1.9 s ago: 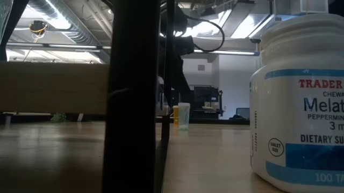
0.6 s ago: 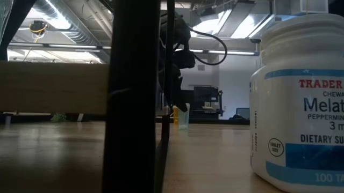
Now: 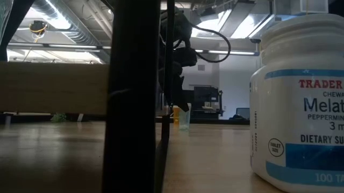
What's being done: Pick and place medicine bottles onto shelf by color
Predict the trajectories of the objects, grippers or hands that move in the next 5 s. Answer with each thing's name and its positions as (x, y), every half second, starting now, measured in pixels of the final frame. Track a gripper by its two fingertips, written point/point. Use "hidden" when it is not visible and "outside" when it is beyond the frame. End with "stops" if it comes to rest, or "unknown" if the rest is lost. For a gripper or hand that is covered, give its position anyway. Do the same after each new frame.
translucent green pill bottle: (184, 116) (175, 97) (161, 78) hidden (92, 10) (59, 9) (56, 23) (52, 36) (49, 47) stops
robot's left gripper: (187, 110)/(188, 111) (180, 96)/(181, 95) (157, 61)/(159, 59) (130, 31)/(131, 27) (101, 4)/outside (77, 7)/outside (79, 24)/(66, 15) (79, 28)/(68, 18) (72, 47)/(60, 40) stops

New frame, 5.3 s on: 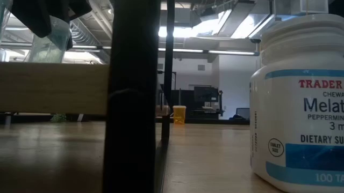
translucent green pill bottle: (48, 49) (48, 50) (47, 49) (52, 49) (50, 51) (48, 56) stops
robot's left gripper: (71, 48)/(59, 41) (74, 50)/(58, 41) (69, 50)/(51, 42) (74, 49)/(57, 41) (74, 50)/(56, 42) (78, 51)/(51, 38) (81, 16)/outside outside outside (141, 20)/(141, 11) (141, 32)/(144, 26)

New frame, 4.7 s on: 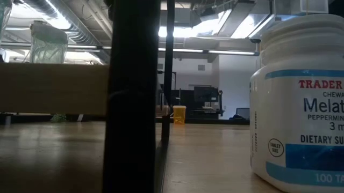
robot's left gripper: (142, 28)/(144, 21) (134, 36)/(137, 30) (87, 26)/(90, 12) outside outside outside outside (6, 15)/(6, 1) (62, 37)/(66, 30) (87, 46)/(93, 42) (118, 53)/(121, 50)
robot's right gripper: outside outside (209, 4)/(206, 10) outside/(205, 2) outside outside outside outside (198, 16)/(196, 23) (194, 31)/(191, 38) (193, 54)/(190, 59)

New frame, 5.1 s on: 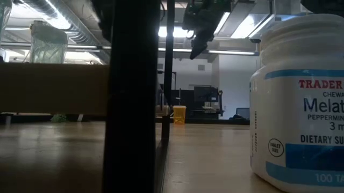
robot's left gripper: (125, 54)/(127, 51) (143, 65)/(145, 62) (158, 69)/(160, 66) (160, 71)/(162, 67) (161, 75)/(163, 73) (167, 84)/(169, 83) stops
robot's right gripper: (193, 53)/(191, 58) (189, 64)/(189, 68) (192, 70)/(191, 74) (191, 87)/(190, 90) (188, 88)/(187, 91) (191, 89)/(190, 92) (191, 88)/(190, 91) (192, 101)/(191, 104) (185, 107)/(185, 109) (182, 104)/(182, 107) (193, 79)/(192, 85)

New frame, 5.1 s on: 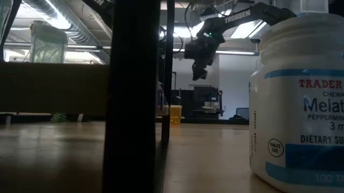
robot's left gripper: (168, 84)/(171, 82) (170, 84)/(172, 82) (151, 82)/(154, 79) (98, 57)/(103, 52) (68, 44)/(77, 38) (22, 25)/(38, 20) outside outside outside outside (7, 36)/(20, 28)
robot's right gripper: (195, 72)/(193, 79) (203, 54)/(202, 61) (209, 48)/(208, 54) (208, 47)/(208, 53) (209, 47)/(207, 53) (204, 34)/(200, 41) (200, 23)/(194, 32) (196, 21)/(190, 29) (194, 21)/(188, 29) (193, 21)/(188, 29) (195, 24)/(190, 32)

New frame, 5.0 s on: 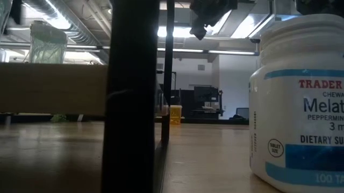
robot's left gripper: (7, 36)/(20, 28) (98, 40)/(107, 35) (144, 59)/(151, 54) (156, 81)/(159, 80) (167, 87)/(167, 87) (166, 88)/(168, 87) (168, 90)/(171, 88) (172, 100)/(176, 102) (173, 104)/(177, 107) (172, 108)/(177, 112) (173, 107)/(178, 111)
robot's right gripper: (195, 24)/(190, 32) (203, 42)/(202, 47) (204, 36)/(204, 40) stops

